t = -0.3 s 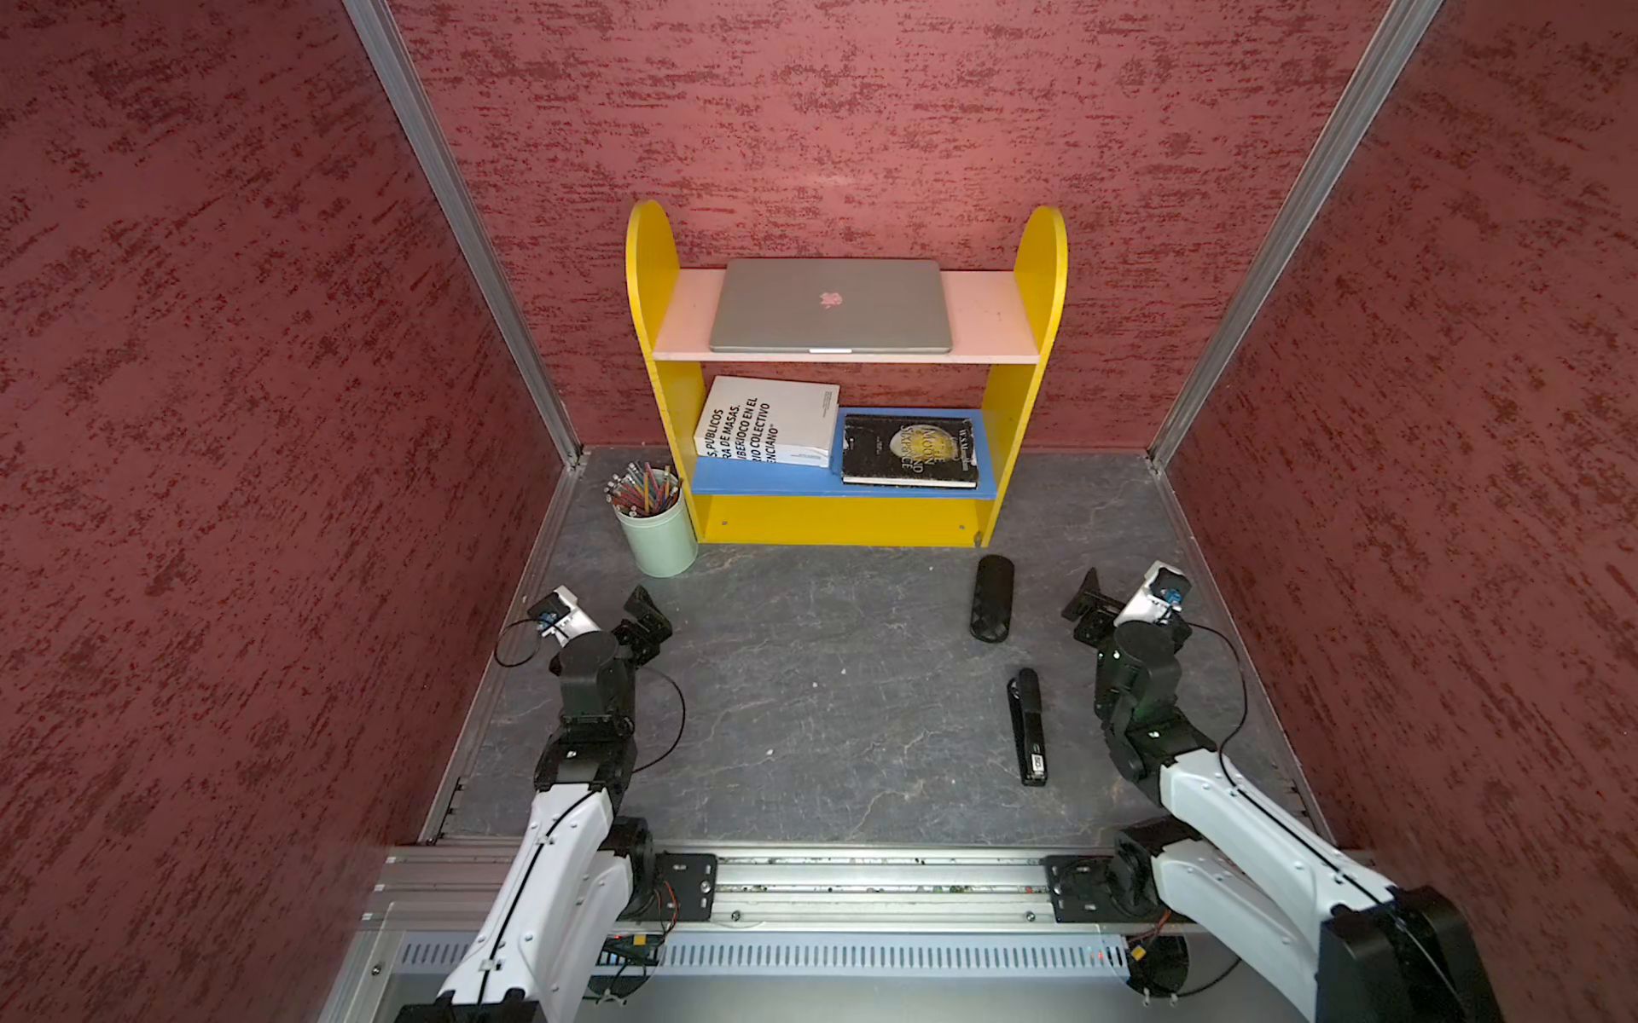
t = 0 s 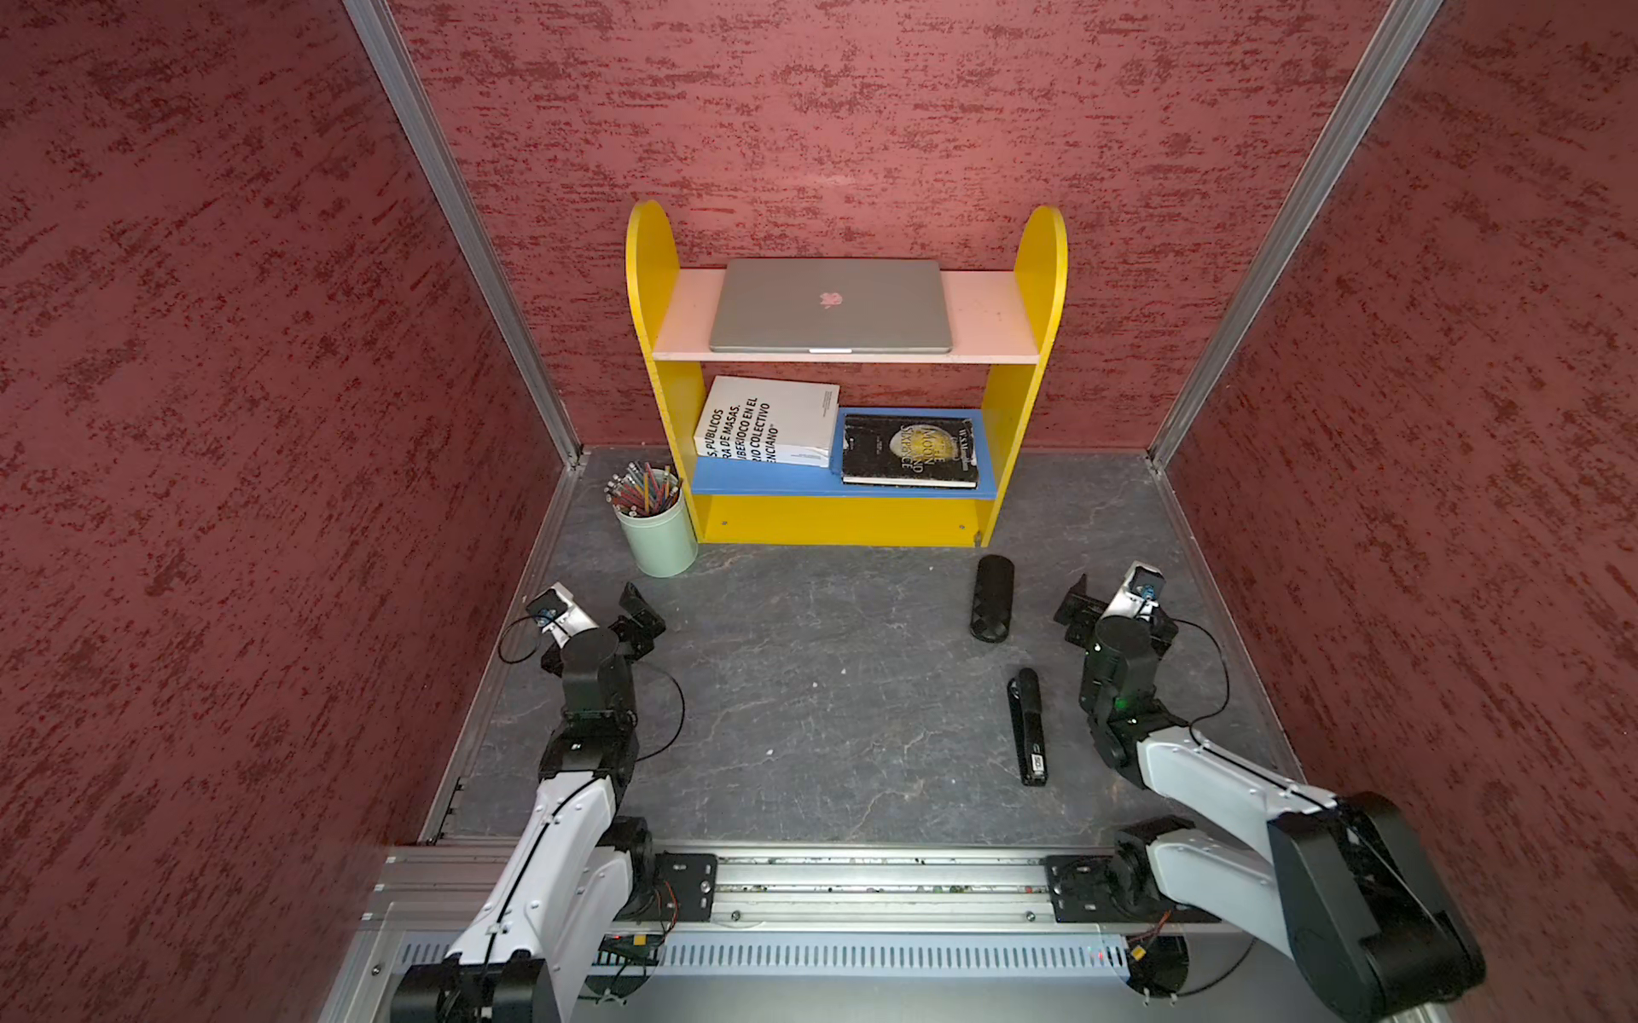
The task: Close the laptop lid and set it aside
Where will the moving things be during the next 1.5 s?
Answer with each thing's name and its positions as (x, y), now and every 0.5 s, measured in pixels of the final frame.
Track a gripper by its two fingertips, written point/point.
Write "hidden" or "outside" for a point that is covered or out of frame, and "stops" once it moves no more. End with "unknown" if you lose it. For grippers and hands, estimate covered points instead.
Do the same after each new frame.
robot's left gripper: (575, 625)/(631, 586) (598, 604)/(657, 578) (634, 576)/(693, 569) (637, 573)/(696, 567)
robot's right gripper: (1086, 578)/(1150, 604) (1066, 575)/(1130, 590) (1056, 563)/(1118, 571) (1048, 568)/(1109, 574)

